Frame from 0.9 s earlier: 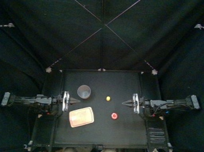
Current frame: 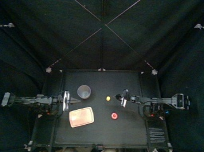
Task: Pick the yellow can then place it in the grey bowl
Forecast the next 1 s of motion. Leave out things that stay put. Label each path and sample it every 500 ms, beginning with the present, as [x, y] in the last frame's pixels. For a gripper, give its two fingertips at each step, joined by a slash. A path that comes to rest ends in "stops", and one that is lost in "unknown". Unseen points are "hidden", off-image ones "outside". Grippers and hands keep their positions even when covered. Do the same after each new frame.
right gripper: [113, 97]/[113, 96] [108, 99]/[109, 96] [107, 101]/[107, 96]

